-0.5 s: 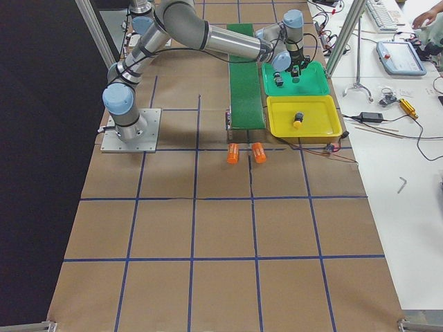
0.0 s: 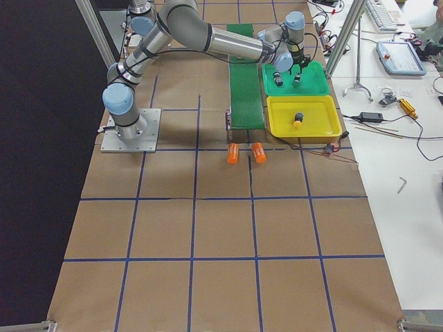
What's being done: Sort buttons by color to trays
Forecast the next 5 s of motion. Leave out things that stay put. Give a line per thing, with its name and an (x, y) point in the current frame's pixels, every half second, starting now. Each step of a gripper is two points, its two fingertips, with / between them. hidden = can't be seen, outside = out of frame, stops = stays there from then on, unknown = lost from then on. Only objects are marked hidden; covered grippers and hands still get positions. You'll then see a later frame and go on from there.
yellow push button: hidden hidden (242, 65) (242, 72) (243, 80) (244, 87) (245, 95) (253, 100) (271, 102) (288, 103) (292, 105)
robot's right gripper: (284, 70)/(300, 68) (265, 60)/(282, 61) (244, 57)/(261, 61) (237, 65)/(254, 68) (237, 74)/(254, 74) (238, 81)/(256, 81) (238, 95)/(252, 97) (246, 104)/(252, 104) (267, 96)/(273, 96) (291, 103)/(297, 103) (289, 104)/(302, 103)

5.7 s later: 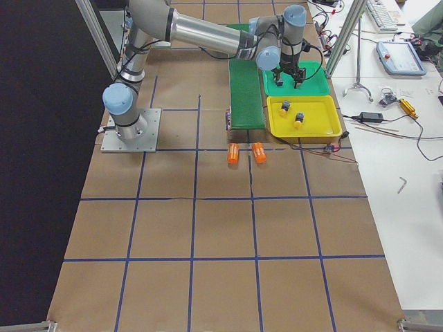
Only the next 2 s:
robot's right gripper: (279, 82)/(296, 88) (266, 61)/(273, 74) (252, 45)/(250, 59) (241, 39)/(238, 52) (244, 41)/(241, 55)

